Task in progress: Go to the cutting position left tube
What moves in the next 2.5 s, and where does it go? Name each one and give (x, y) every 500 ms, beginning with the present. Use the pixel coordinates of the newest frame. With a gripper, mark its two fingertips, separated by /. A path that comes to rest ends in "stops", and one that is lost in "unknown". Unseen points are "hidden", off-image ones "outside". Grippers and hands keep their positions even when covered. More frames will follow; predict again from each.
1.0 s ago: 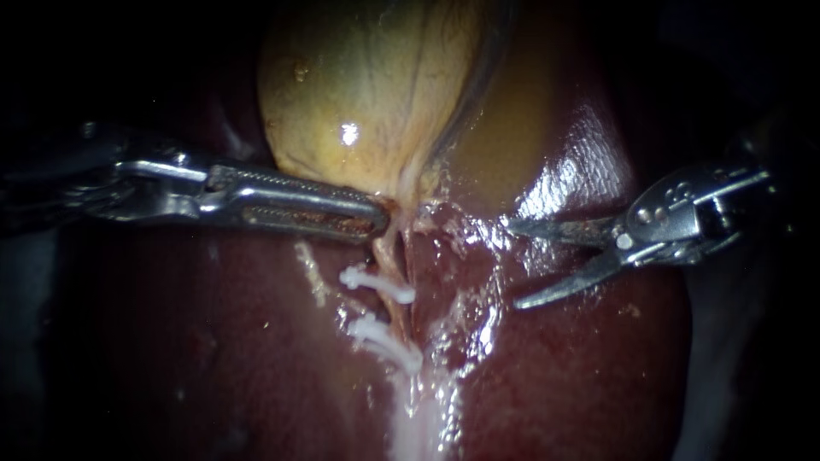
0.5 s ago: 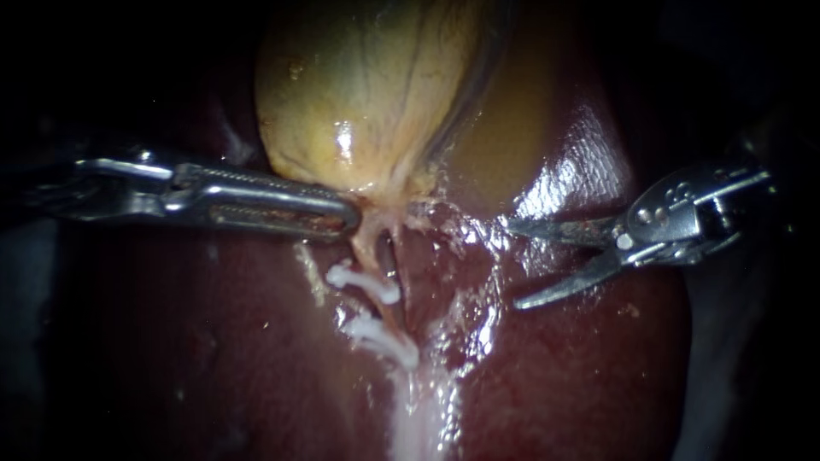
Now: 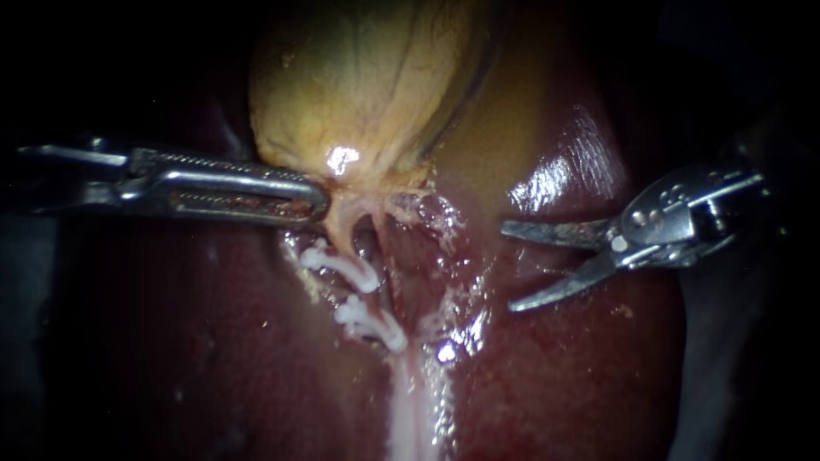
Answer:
left gripper: (328, 196)/(322, 216) (335, 198)/(329, 217) (341, 201)/(334, 220) (347, 205)/(341, 224) stops
right gripper: (501, 227)/(510, 307) (437, 264)/(441, 343) (386, 288)/(392, 362) (359, 286)/(354, 351) (350, 280)/(333, 336) (343, 292)/(315, 346)

